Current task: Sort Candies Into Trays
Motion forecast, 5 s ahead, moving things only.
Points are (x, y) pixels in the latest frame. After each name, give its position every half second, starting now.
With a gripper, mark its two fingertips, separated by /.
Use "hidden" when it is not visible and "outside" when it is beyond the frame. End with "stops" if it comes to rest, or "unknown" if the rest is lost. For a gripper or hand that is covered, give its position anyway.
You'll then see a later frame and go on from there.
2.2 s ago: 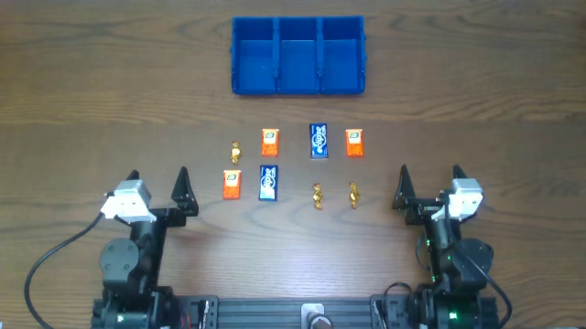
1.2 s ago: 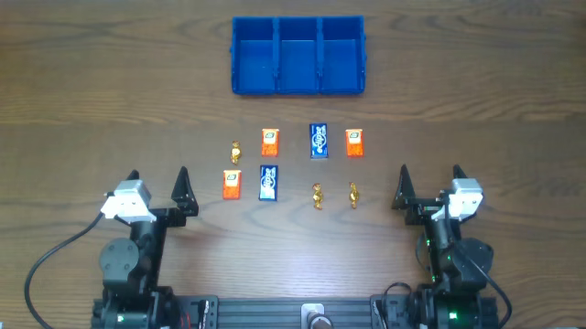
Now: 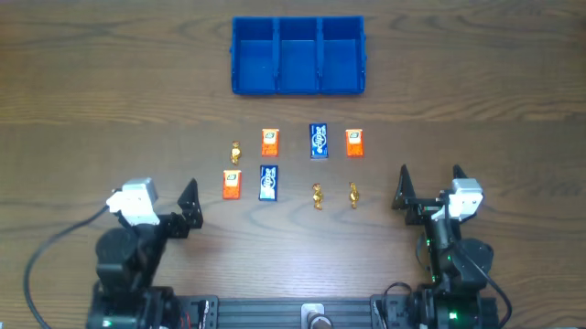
orange Tic Tac box: (232, 185) (232, 185) (232, 185) (232, 185) hidden (251, 50) hidden hidden hidden hidden (255, 75)
left gripper: (149, 180)/(194, 178) (196, 179)/(237, 179) (207, 182)/(246, 182) (218, 184)/(246, 184) (230, 107)/(249, 107) (239, 52)/(258, 52) (246, 78)/(274, 78) (252, 117)/(291, 117) (255, 128)/(287, 128) (258, 138)/(283, 138) (261, 142)/(281, 142)

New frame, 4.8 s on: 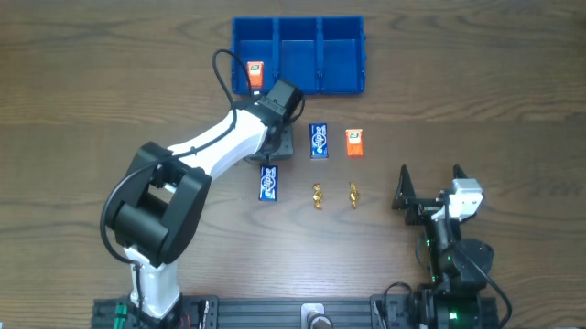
orange Tic Tac box: (354, 143) (354, 143) (354, 143) (354, 143) hidden hidden hidden hidden hidden (255, 58) (255, 70)
left gripper: (260, 144)/(280, 144) (252, 100)/(272, 99) (240, 45)/(260, 44) (279, 77)/(303, 78) (362, 133)/(400, 136) (354, 137)/(388, 140) (346, 141)/(376, 144) (347, 139)/(369, 142) (307, 73)/(326, 77) (244, 53)/(266, 53) (229, 64)/(259, 63)

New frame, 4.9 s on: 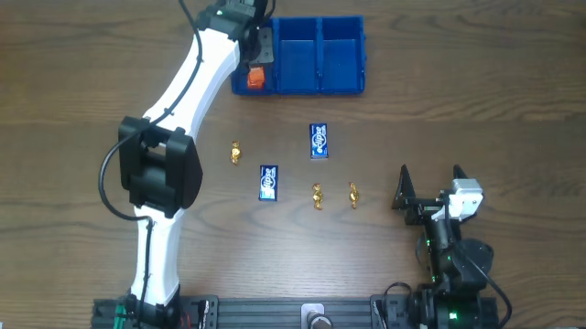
left gripper: (241, 56)/(268, 56) (180, 95)/(220, 90) (119, 133)/(171, 125) (117, 163)/(169, 155) (132, 172)/(180, 166) stops
right gripper: (404, 164)/(457, 164) (404, 164)/(457, 164) (404, 164)/(457, 164) (404, 164)/(457, 164) (404, 164)/(457, 164) (404, 164)/(457, 164) (386, 136)/(436, 126) (297, 135)/(343, 130) (238, 177)/(279, 176) (247, 184)/(287, 184) (259, 184)/(280, 184)

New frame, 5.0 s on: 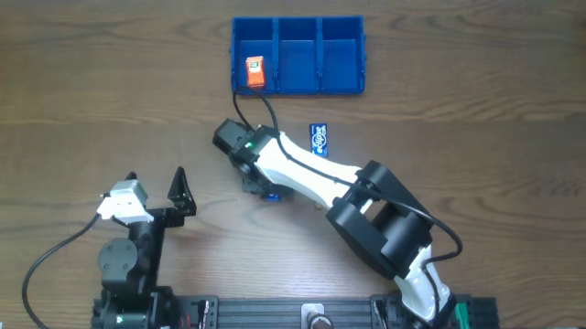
blue Eclipse gum pack: (270, 183) hidden hidden hidden hidden hidden (295, 69) stops
blue Eclipse gum pack: (319, 141) (319, 141) (319, 141) (319, 141) (319, 141) (319, 141) (319, 141) hidden hidden hidden (309, 69)
right gripper: (259, 184)/(280, 184) (260, 83)/(281, 82) (283, 58)/(305, 57) (285, 62)/(312, 61) (289, 90)/(322, 88) (296, 112)/(326, 111) (304, 134)/(328, 134) (297, 91)/(318, 90) (288, 50)/(308, 49) (288, 58)/(308, 57) (285, 57)/(312, 56)

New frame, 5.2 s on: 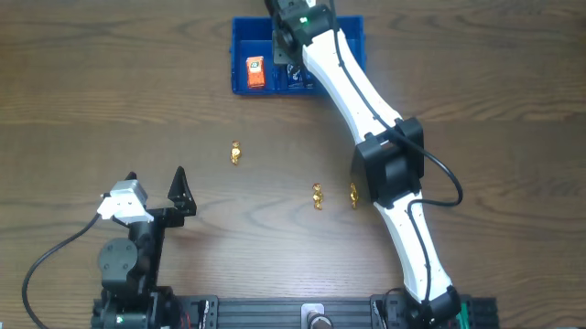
gold-wrapped candy: (235, 153) (235, 153) (235, 153) hidden hidden hidden hidden hidden hidden (329, 80) (329, 80)
right gripper: (284, 58)/(315, 58) (224, 119)/(256, 118) (219, 151)/(246, 151) (230, 153)/(240, 153) (243, 113)/(253, 112) (335, 43)/(345, 44) (333, 50)/(348, 51) (322, 96)/(342, 96) (310, 142)/(336, 141) (299, 187)/(330, 186) (304, 192)/(330, 192)

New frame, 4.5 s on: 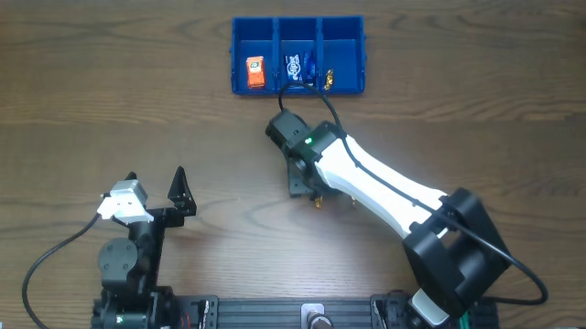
gold-wrapped candy: (318, 196) hidden hidden hidden hidden hidden hidden hidden (342, 61) stops
right gripper: (299, 187)/(330, 186) (304, 192)/(330, 192) (310, 196)/(328, 196) (322, 155)/(332, 155) (340, 69)/(350, 69) (339, 55)/(353, 56) (341, 76)/(364, 78) (344, 135)/(364, 137) (346, 194)/(364, 196) (349, 150)/(359, 152) (349, 42)/(358, 44)

